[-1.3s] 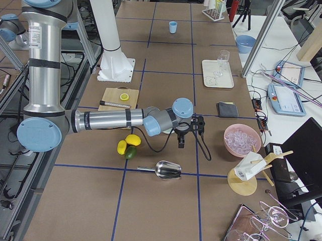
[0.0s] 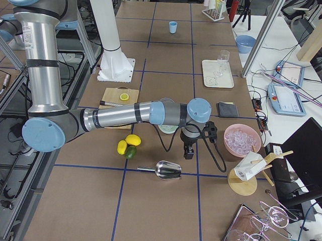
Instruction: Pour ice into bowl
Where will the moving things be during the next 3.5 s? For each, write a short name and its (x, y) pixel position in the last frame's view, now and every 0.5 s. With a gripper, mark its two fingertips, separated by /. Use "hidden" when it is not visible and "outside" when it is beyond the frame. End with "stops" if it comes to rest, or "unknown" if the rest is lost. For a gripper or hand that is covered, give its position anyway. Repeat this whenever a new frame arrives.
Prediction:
robot's right gripper: (183, 138)/(186, 156) (182, 143)/(184, 160) (181, 147)/(184, 165) (180, 148)/(183, 166) (181, 148)/(184, 165) (179, 148)/(182, 165) (177, 148)/(179, 166) (175, 147)/(178, 164)

